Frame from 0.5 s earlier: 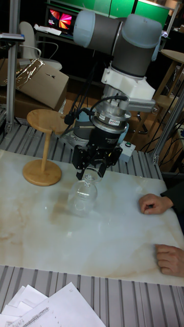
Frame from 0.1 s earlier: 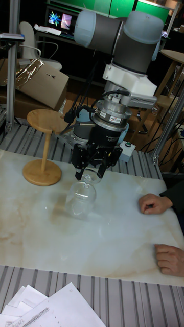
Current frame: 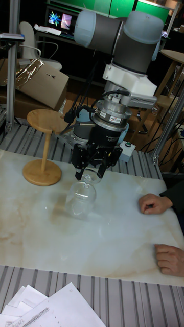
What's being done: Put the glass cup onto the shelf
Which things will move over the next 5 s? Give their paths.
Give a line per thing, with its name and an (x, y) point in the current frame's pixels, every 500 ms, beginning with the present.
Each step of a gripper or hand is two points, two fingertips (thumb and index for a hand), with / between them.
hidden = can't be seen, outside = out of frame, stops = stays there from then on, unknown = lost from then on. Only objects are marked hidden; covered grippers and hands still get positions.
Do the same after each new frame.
clear stemmed glass: (83, 195) (76, 188) (70, 181) (68, 179) (72, 181) (75, 183) (77, 183) (78, 183) (81, 181) (84, 174) (87, 171)
wooden glass rack: (47, 147) (47, 147) (47, 147) (47, 147) (48, 148) (49, 148) (70, 157) (95, 168) (107, 174) (111, 180) (114, 184)
black two-finger gripper: (78, 179)/(100, 177) (72, 173)/(93, 169) (66, 167)/(87, 162) (65, 165)/(85, 159) (68, 166)/(88, 160) (71, 167)/(91, 161) (73, 167)/(92, 161) (74, 167)/(94, 161) (76, 164)/(96, 159) (79, 158)/(101, 153) (82, 154)/(104, 151)
human hand on the left: (145, 212)/(142, 211) (141, 213)/(138, 212) (137, 213)/(134, 213) (123, 204)/(119, 204) (90, 180)/(85, 180) (56, 156)/(50, 157) (69, 159)/(63, 160) (93, 169)/(88, 169) (104, 176)/(100, 176) (109, 184)/(103, 186) (111, 190)/(106, 192)
human hand on the right: (155, 246)/(158, 250) (154, 238)/(156, 242) (153, 230)/(154, 235) (148, 222)/(148, 227) (135, 211)/(134, 215) (123, 199)/(121, 203) (121, 197)/(118, 200) (122, 196)/(119, 200) (122, 196)/(119, 200) (122, 197)/(119, 201) (123, 198)/(120, 201)

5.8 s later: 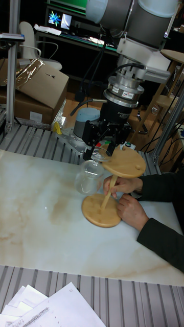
clear stemmed glass: (92, 172) (93, 173) (95, 173) (97, 174) (99, 174) (100, 175) (101, 175) (102, 176) (102, 177) stops
black two-finger gripper: (87, 158)/(109, 155) (88, 157)/(111, 155) (90, 157)/(112, 156) (92, 157)/(114, 157) (95, 157)/(117, 158) (96, 158)/(118, 159) (97, 159)/(119, 160) (98, 159)/(120, 159) (98, 157)/(122, 156) (98, 155)/(124, 153) (88, 144)/(100, 144)
human hand on the left: (111, 191)/(106, 194) (111, 191)/(106, 194) (111, 191)/(106, 194) (111, 191)/(106, 194) (111, 191)/(106, 194) (109, 196)/(104, 198) (107, 200)/(102, 202) (107, 202)/(101, 204) stops
human hand on the right: (123, 198)/(120, 201) (123, 198)/(120, 202) (122, 198)/(119, 202) (122, 198)/(119, 202) (122, 198)/(119, 202) (122, 199)/(119, 203) (121, 200)/(118, 203) stops

